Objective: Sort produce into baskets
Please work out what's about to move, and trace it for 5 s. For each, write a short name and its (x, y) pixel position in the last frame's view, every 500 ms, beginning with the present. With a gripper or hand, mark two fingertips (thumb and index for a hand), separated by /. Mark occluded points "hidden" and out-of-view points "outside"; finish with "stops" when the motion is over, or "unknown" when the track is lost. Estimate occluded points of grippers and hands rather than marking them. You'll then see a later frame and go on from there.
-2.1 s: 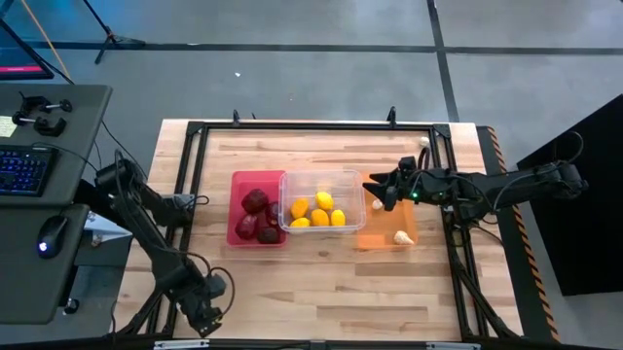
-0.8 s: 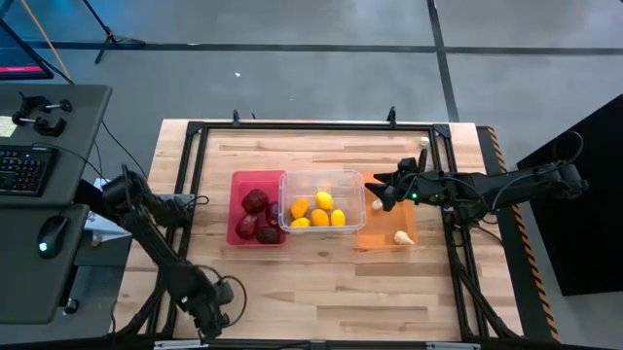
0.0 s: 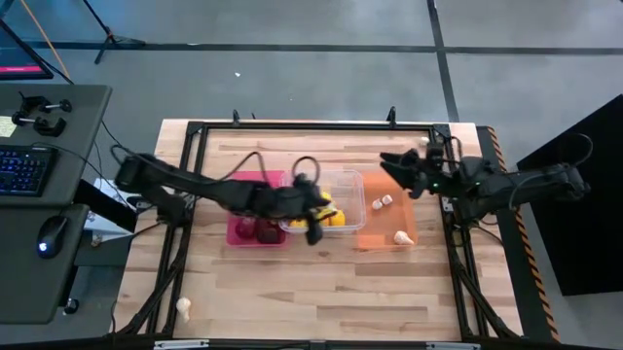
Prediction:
robot's left gripper: (333, 206)/(336, 213) (372, 202)/(374, 210) (377, 190)/(380, 201) (355, 192)/(360, 209) (278, 244)/(283, 263) (215, 292)/(221, 308) (188, 308)/(190, 325) (184, 296)/(185, 314) (190, 289)/(189, 308) (195, 280)/(191, 299) (191, 305)/(205, 316)
robot's right gripper: (380, 163)/(379, 155) (387, 161)/(386, 153) (386, 163)/(386, 155) (386, 164)/(385, 156) (380, 170)/(381, 163) (369, 177)/(371, 169) (360, 182)/(364, 175) (360, 182)/(364, 175) (360, 182)/(364, 175) (360, 183)/(364, 175) (361, 189)/(365, 181)

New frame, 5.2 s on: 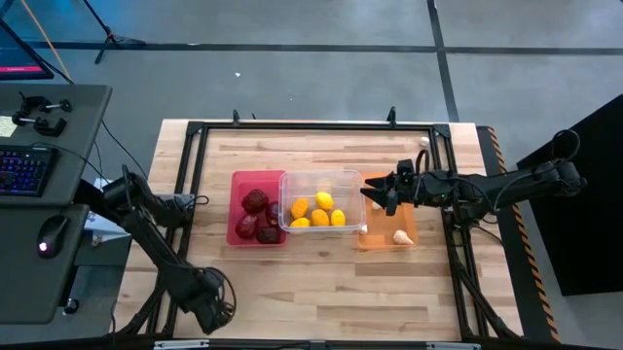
long white garlic bulb: hidden hidden hidden (302, 229) (333, 223) (363, 218) (387, 217) (383, 231) stops
robot's left gripper: (196, 306)/(211, 314) (195, 294)/(209, 301) (221, 290)/(226, 294) (316, 217)/(318, 225) (361, 177)/(365, 183) (372, 172)/(377, 180) (369, 175)/(374, 191) (304, 168)/(314, 181) (263, 162)/(276, 166) (267, 122)/(276, 128) (265, 120)/(274, 126)
robot's right gripper: (361, 190)/(365, 182) (361, 190)/(365, 182) (360, 188)/(363, 182) (392, 174)/(383, 162) (389, 171)/(382, 159) (387, 172)/(380, 160) (388, 171)/(382, 159) (389, 163)/(391, 155) (398, 144)/(409, 148) (413, 141)/(424, 151) (421, 140)/(432, 149)

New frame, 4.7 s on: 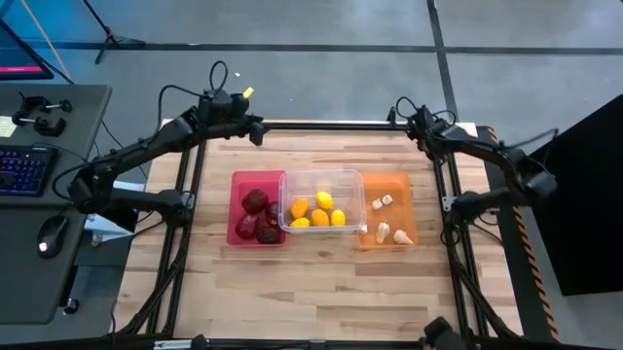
small white garlic bulb: hidden hidden hidden hidden hidden hidden (398, 200) (395, 203) (390, 207) (385, 211) (385, 211)
hand on the right: outside (414, 344)/(421, 332) (405, 337)/(416, 326) (402, 336)/(415, 327) outside outside outside outside outside outside outside
robot's left gripper: (264, 119)/(273, 125) (265, 121)/(274, 126) (264, 125)/(273, 130) (262, 129)/(271, 135) (263, 126)/(272, 133) (277, 122)/(280, 131) (293, 162)/(293, 170) (293, 171)/(293, 180) (247, 160)/(244, 173) (239, 179)/(239, 179) (242, 181)/(242, 181)
robot's right gripper: (416, 138)/(426, 149) (419, 138)/(430, 147) (417, 139)/(427, 147) (421, 142)/(425, 145) (415, 125)/(415, 125) (389, 143)/(390, 143) (397, 197)/(398, 196) (391, 204)/(399, 195) (385, 175)/(393, 164) (390, 182)/(390, 181) (414, 194)/(414, 194)

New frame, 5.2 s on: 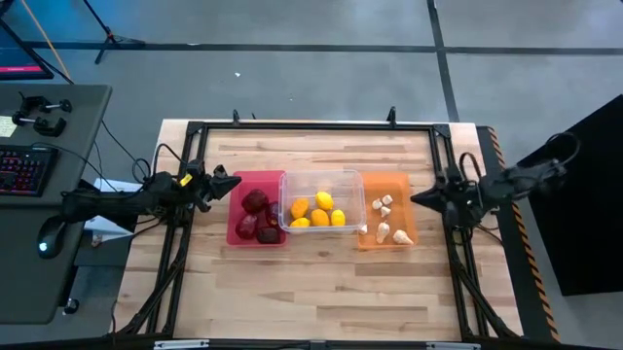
robot's right gripper: (411, 198)/(411, 198) (400, 202)/(400, 202) (391, 211)/(391, 211) stops

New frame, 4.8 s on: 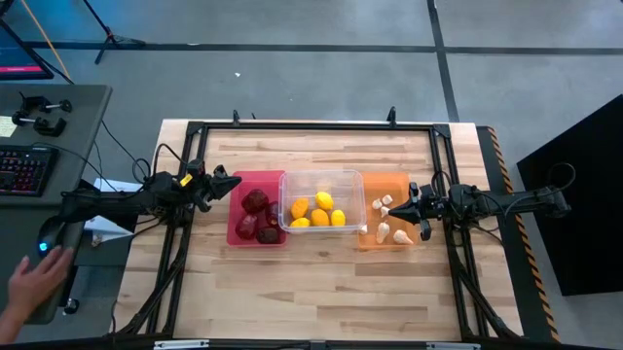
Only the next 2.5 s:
hand on the left: (26, 258)/(57, 247) (27, 252)/(52, 238) (28, 247)/(46, 230) (29, 243)/(42, 223) stops

